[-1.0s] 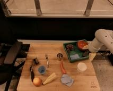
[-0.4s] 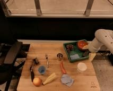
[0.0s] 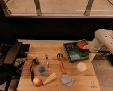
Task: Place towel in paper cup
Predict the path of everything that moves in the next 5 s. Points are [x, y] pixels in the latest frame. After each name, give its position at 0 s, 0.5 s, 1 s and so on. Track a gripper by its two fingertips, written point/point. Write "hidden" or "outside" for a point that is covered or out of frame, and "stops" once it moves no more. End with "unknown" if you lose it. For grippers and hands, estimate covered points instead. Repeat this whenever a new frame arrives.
robot's right gripper: [89, 61]/[83, 50] [89, 61]/[83, 50] [89, 61]/[83, 50] [89, 61]/[82, 50] [81, 65]/[73, 54] [75, 76]/[66, 65] [74, 78]/[65, 67] [73, 82]/[63, 71] [72, 86]/[61, 76] [69, 87]/[62, 79] [67, 83]/[65, 82]

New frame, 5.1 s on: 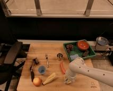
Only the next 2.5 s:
blue-grey towel: [69, 80] [73, 76] [78, 71] [82, 67] stops
robot's right gripper: [67, 82]/[66, 81] [72, 72]/[72, 71] [80, 64]/[80, 63] [81, 70]/[77, 63] [83, 74]/[77, 62] [84, 74]/[78, 61]

